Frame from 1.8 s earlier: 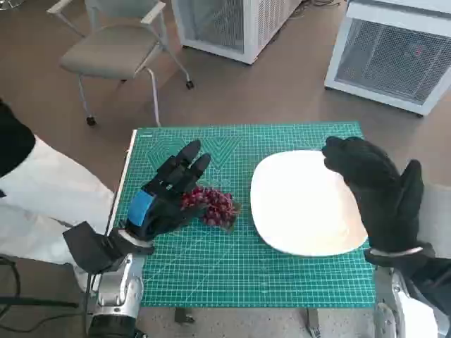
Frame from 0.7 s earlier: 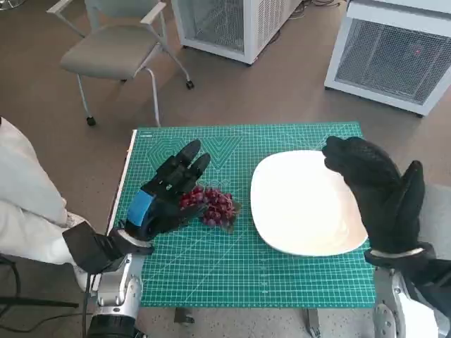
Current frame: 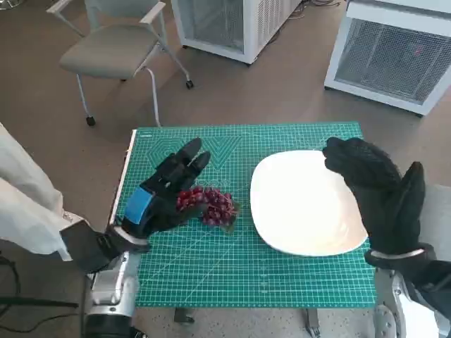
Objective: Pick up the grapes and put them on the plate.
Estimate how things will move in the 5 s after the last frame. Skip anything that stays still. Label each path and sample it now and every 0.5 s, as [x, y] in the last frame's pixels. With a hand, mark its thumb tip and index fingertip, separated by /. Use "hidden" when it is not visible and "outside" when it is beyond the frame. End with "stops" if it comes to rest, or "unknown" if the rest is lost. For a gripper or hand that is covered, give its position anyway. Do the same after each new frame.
bunch of red grapes: [206, 206] [206, 206] [206, 206] [206, 206] [206, 206] [206, 206] [204, 207] [201, 208] [200, 208] [195, 205] [196, 198]
left black-gloved robot hand: [205, 207]/[208, 154] [196, 219]/[204, 152] [194, 227]/[205, 155] [202, 226]/[214, 162] [208, 219]/[221, 163] [210, 217]/[224, 173] [210, 218]/[226, 180] [210, 219]/[227, 183] [210, 217]/[228, 186] [208, 213]/[225, 188] [212, 205]/[228, 181]

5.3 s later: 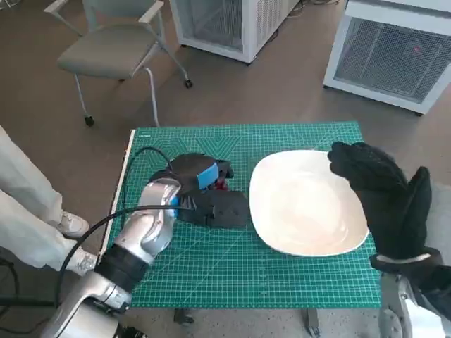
bunch of red grapes: [198, 193] [202, 187] [218, 178] [235, 168] [265, 163] [298, 167] [302, 179] [304, 182] hidden hidden [312, 213]
left black-gloved robot hand: [215, 200]/[230, 175] [220, 195]/[229, 172] [238, 188]/[249, 162] [256, 180]/[270, 153] [288, 175]/[302, 147] [318, 180]/[333, 152] [321, 191]/[335, 165] [320, 199]/[339, 168] [314, 200]/[339, 161] [305, 190]/[332, 143] [290, 181]/[315, 126]
right black-gloved robot hand: [423, 169]/[335, 145] [430, 170]/[340, 145] [433, 171]/[342, 145] [436, 173]/[343, 144] [440, 176]/[346, 145] [446, 179]/[352, 146] [450, 180]/[356, 146] [450, 181]/[358, 146] [450, 181]/[358, 147] stops

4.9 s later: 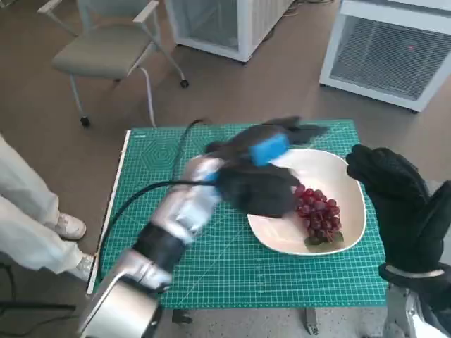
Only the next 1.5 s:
left black-gloved robot hand: [298, 182]/[326, 130] [255, 180]/[265, 126] [221, 184]/[221, 141] [211, 189]/[214, 144]

